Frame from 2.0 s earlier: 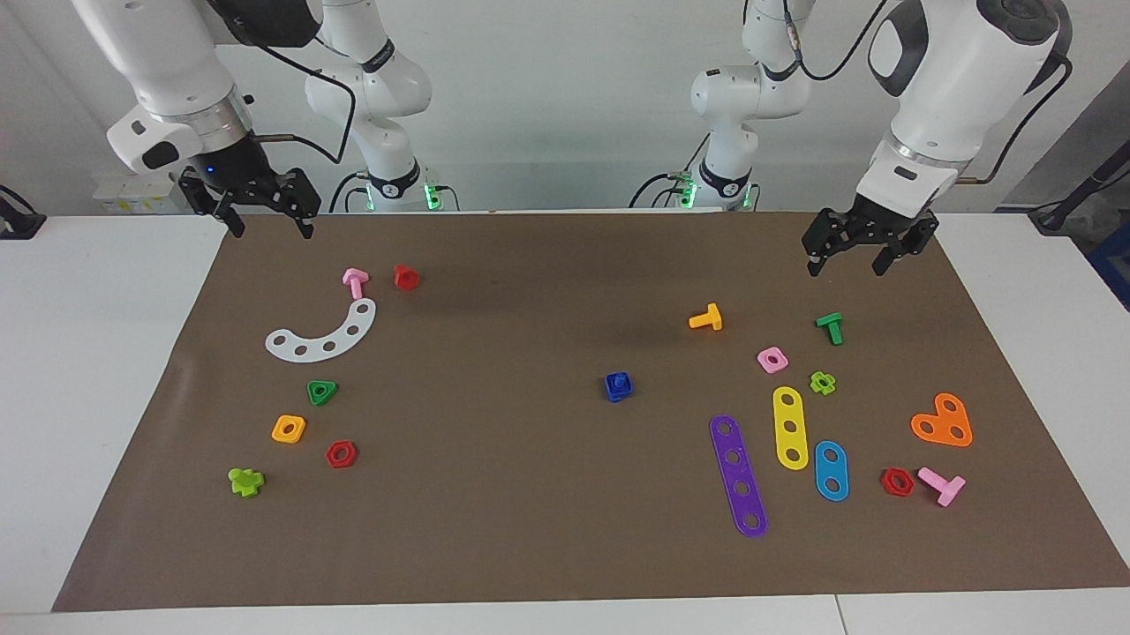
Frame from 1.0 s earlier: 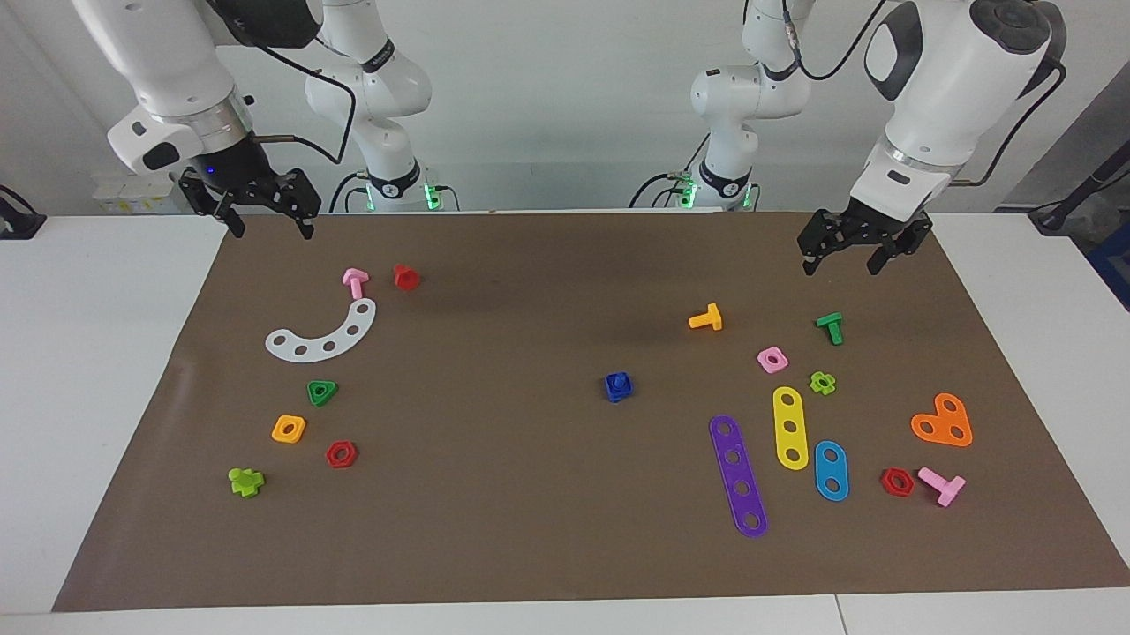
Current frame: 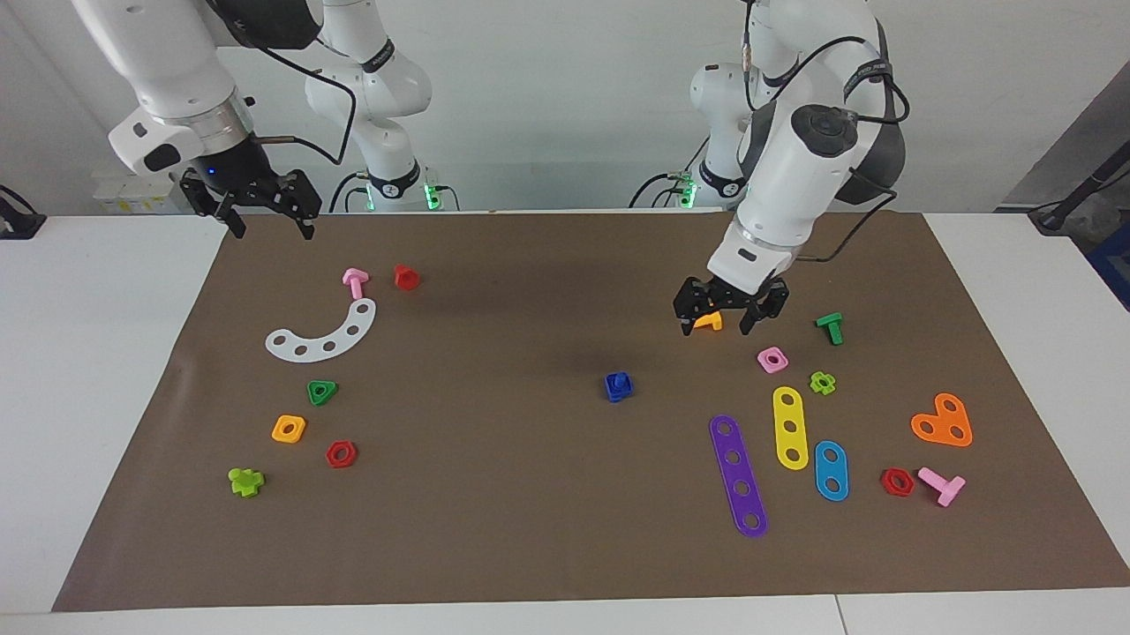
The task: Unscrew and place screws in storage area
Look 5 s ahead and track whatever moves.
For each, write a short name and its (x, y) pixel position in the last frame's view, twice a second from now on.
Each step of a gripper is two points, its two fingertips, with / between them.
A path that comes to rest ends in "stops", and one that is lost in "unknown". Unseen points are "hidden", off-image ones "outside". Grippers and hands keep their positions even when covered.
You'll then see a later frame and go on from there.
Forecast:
robot's left gripper: (690, 330)/(744, 329) (633, 353)/(682, 352) (609, 379)/(654, 377) (603, 380)/(647, 378) (601, 383)/(642, 382) (602, 385)/(641, 384) (601, 385)/(639, 385) stops

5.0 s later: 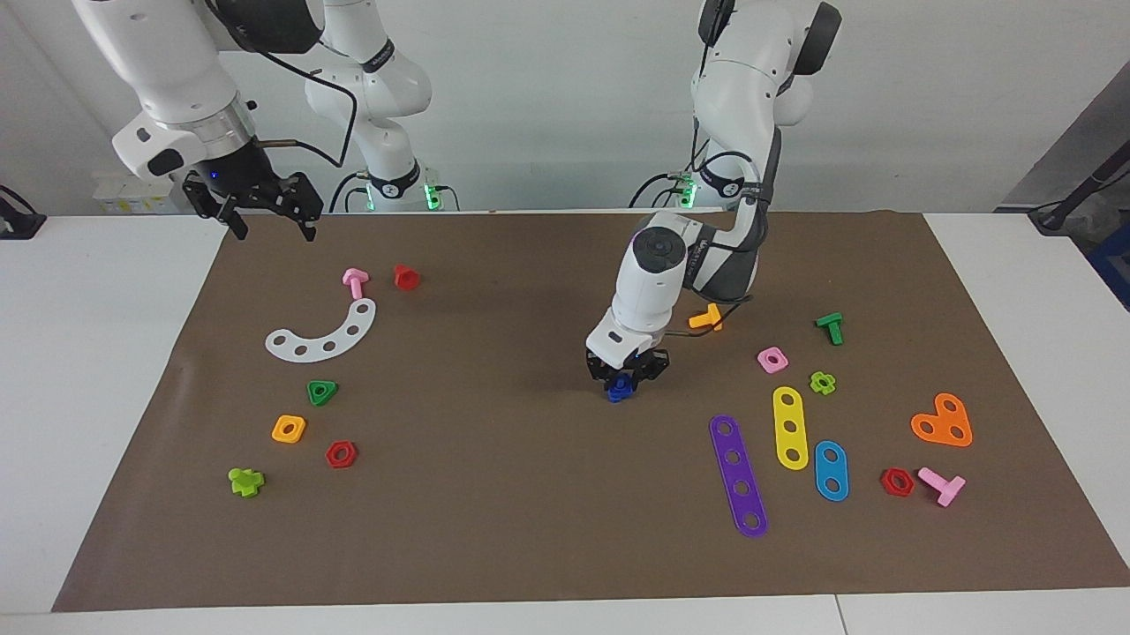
blue square nut: (620, 383) (613, 374) (624, 382) (741, 395) (739, 378) (727, 376) stops
blue triangle-head screw: (616, 388) (613, 390) (614, 392) (614, 392) (614, 392) (614, 392) (614, 392) (614, 392) (614, 392) (567, 396) (401, 399)
robot's left gripper: (606, 387)/(630, 387) (602, 377)/(626, 377) (652, 397)/(678, 394) (732, 392)/(758, 391) (724, 374)/(748, 373) (718, 373)/(751, 373) (746, 379)/(796, 376) (841, 353)/(895, 349) (844, 309)/(902, 307) (832, 287)/(892, 284) (834, 289)/(893, 286)
robot's right gripper: (245, 234)/(308, 236) (245, 234)/(308, 236) (249, 238)/(313, 239) (376, 280)/(438, 278) (549, 345)/(600, 344) (586, 377)/(634, 375) (593, 388)/(632, 386) (601, 388)/(626, 387) (610, 388)/(620, 388) (539, 397)/(550, 397) (388, 395)/(399, 394)

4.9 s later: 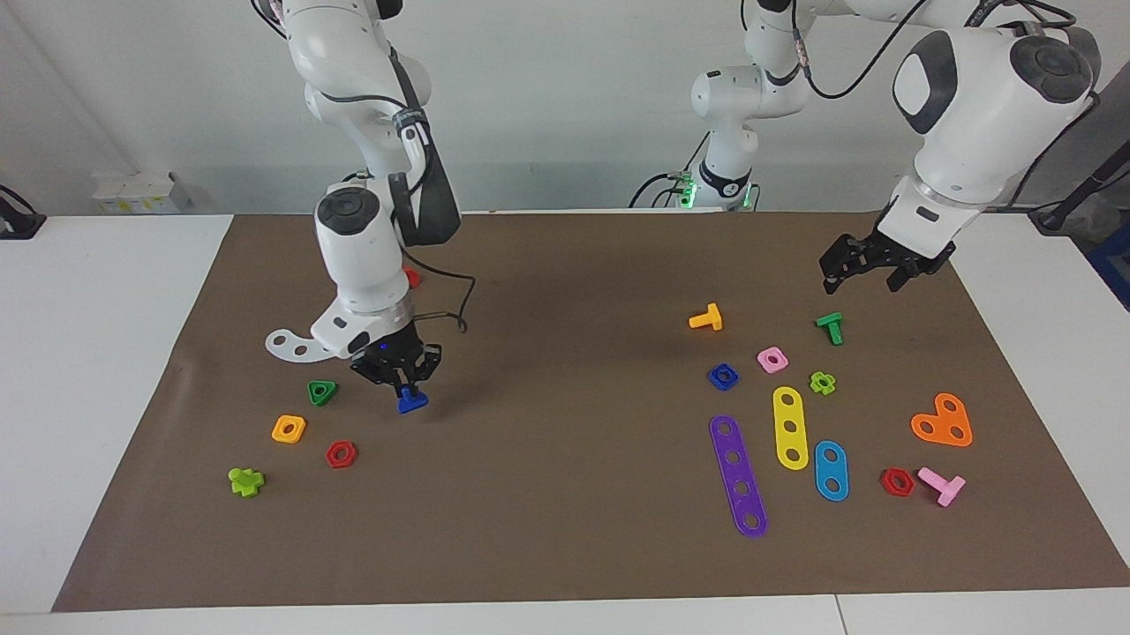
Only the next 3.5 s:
blue triangle-head screw: (410, 400) (375, 397) (365, 393) stops
robot's left gripper: (833, 288)/(892, 285) (837, 291)/(896, 288) (838, 289)/(898, 287) (844, 289)/(905, 286) (844, 285)/(905, 283) (847, 280)/(908, 277) stops
robot's right gripper: (408, 394)/(419, 393) (357, 395)/(368, 394) (355, 385)/(367, 384) (330, 386)/(380, 381) (296, 332)/(353, 334) (256, 238)/(318, 242) (250, 230)/(312, 235) (249, 225)/(312, 230)

